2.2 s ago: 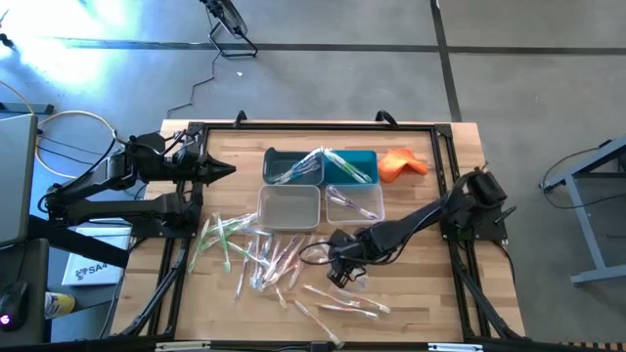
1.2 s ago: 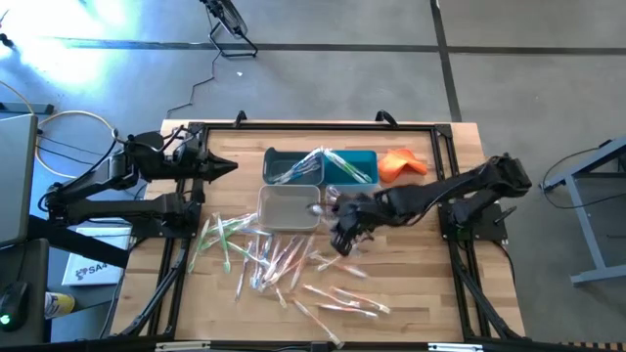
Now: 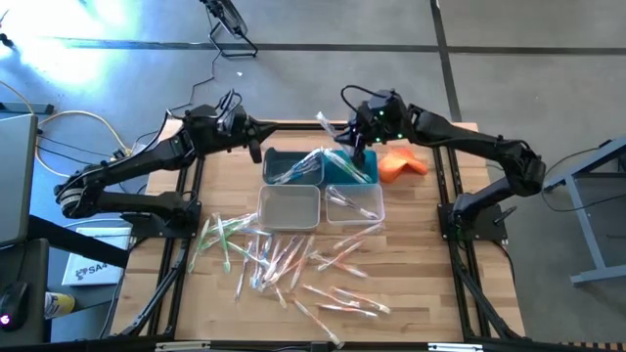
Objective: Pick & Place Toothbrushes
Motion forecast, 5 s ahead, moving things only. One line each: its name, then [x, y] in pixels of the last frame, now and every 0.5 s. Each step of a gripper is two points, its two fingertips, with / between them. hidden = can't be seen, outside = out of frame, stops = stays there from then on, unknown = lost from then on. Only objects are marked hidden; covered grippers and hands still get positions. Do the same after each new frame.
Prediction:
blue toothbrush in clear wrapper: [335, 136] [329, 129] [325, 125] [322, 121] [319, 127] [317, 135] [314, 142] [313, 142] stops
robot's left gripper: [279, 125]/[279, 125] [281, 123]/[281, 123] [282, 118]/[282, 118] [290, 119]/[291, 126] [299, 117]/[300, 124] [305, 127]/[305, 134] [309, 136]/[308, 144] stops
robot's right gripper: [336, 139]/[336, 138] [328, 132]/[328, 132] [323, 127]/[323, 126] [321, 123]/[321, 122] [319, 131]/[319, 130] [316, 138]/[316, 137] [313, 144]/[313, 144] [312, 146]/[312, 145] [308, 145]/[308, 144] stops

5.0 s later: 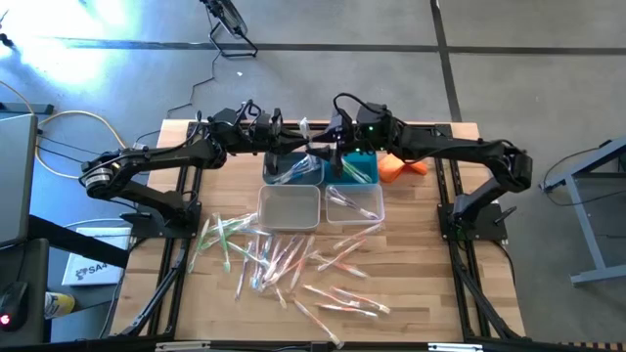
blue toothbrush in clear wrapper: [309, 145] [308, 146] [288, 140] [283, 143] [291, 161] [296, 165] stops
robot's left gripper: [309, 140]/[309, 140] [308, 138]/[308, 139] [296, 133]/[296, 133] [292, 137]/[293, 138] [300, 156]/[300, 157] [301, 166]/[301, 166] [302, 165]/[303, 169] [310, 151]/[312, 157] [314, 145]/[314, 145] [315, 145]/[315, 145] [301, 140]/[301, 140]
robot's right gripper: [307, 150]/[309, 140] [337, 132]/[341, 119] [346, 126]/[352, 114] [347, 124]/[354, 113] [349, 125]/[356, 114] [350, 124]/[357, 112] [350, 124]/[357, 113] [350, 124]/[357, 113] [354, 129]/[362, 117] stops

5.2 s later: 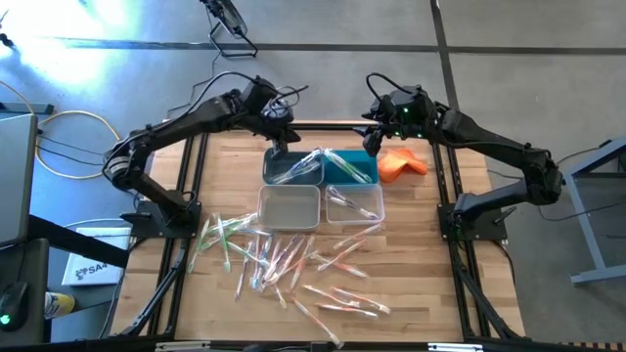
robot's left gripper: [299, 139]/[299, 139] [288, 138]/[288, 138] [288, 138]/[288, 138] [288, 137]/[288, 138] [277, 147]/[277, 147] [250, 156]/[250, 156] [245, 156]/[245, 156] [246, 162]/[246, 162] [249, 184]/[249, 184] [252, 214]/[252, 214] [244, 241]/[244, 241]

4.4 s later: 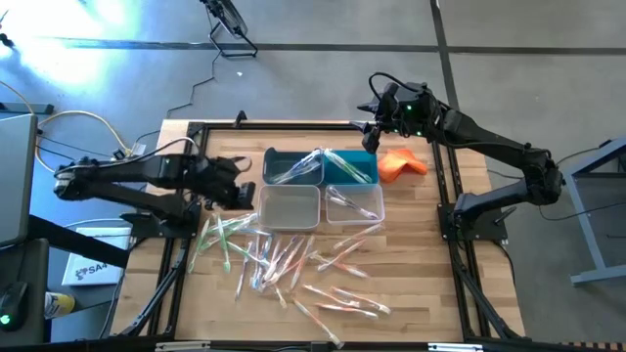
green toothbrush in clear wrapper: [223, 242] [223, 242] [223, 242] [223, 242] [223, 242] [223, 242] [222, 240] [221, 235] [220, 231] [225, 194] [236, 177]
robot's left gripper: [252, 209]/[252, 209] [245, 238]/[245, 238] [235, 247]/[235, 247] [226, 252]/[226, 252] [219, 257]/[229, 255] [220, 257]/[227, 256] [223, 258]/[228, 257] [223, 259]/[224, 259] [219, 257]/[220, 257] [234, 213]/[235, 213] [243, 195]/[244, 195]
robot's right gripper: [351, 122]/[358, 109] [350, 121]/[357, 108] [349, 122]/[356, 108] [343, 126]/[350, 114] [344, 127]/[350, 114] [343, 127]/[350, 114] [343, 127]/[350, 114] [344, 127]/[350, 114] [343, 126]/[350, 113] [343, 126]/[349, 113] [338, 127]/[344, 114]

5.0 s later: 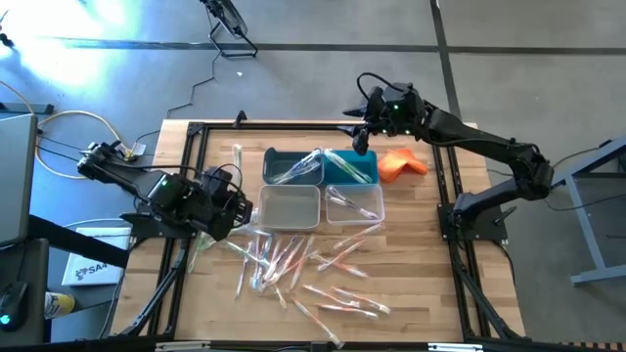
green toothbrush in clear wrapper: [236, 177] [251, 159] [281, 134] [309, 121] [330, 126] [332, 129] [333, 125] [333, 126] [333, 127] [334, 128] [338, 125]
robot's left gripper: [243, 195]/[244, 195] [256, 176]/[256, 177] [283, 150]/[283, 151] [315, 137]/[315, 138] [332, 142]/[332, 143] [334, 146]/[334, 147] [338, 142]/[338, 142] [337, 143]/[338, 144] [336, 139]/[337, 142] stops
robot's right gripper: [338, 127]/[344, 114] [334, 129]/[338, 116] [334, 131]/[338, 118] [333, 140]/[332, 126] [332, 136]/[333, 122] [334, 137]/[336, 124] [331, 133]/[332, 123] [328, 131]/[328, 128] [328, 130]/[328, 129] [328, 131]/[329, 130] [334, 126]/[334, 125]

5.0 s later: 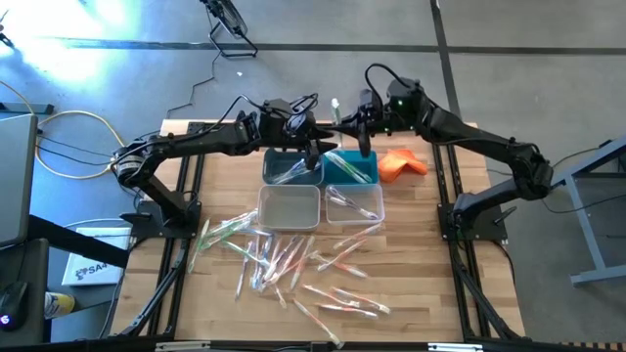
green toothbrush in clear wrapper: [338, 125] [350, 128] [349, 144] [349, 162] stops
robot's left gripper: [333, 136]/[337, 146] [333, 135]/[336, 144] [321, 130]/[325, 141] [312, 123]/[316, 134] [312, 124]/[316, 135] [312, 124]/[316, 135] [312, 124]/[316, 135] [312, 124]/[316, 135] [299, 139]/[300, 144] [279, 166]/[280, 169] [274, 179]/[275, 182]
robot's right gripper: [334, 126]/[334, 125] [345, 128]/[346, 127] [340, 145]/[340, 144] [341, 157]/[342, 156] [344, 161]/[345, 158] [341, 156]/[344, 149] [350, 127]/[352, 122] [354, 124]/[354, 124] stops

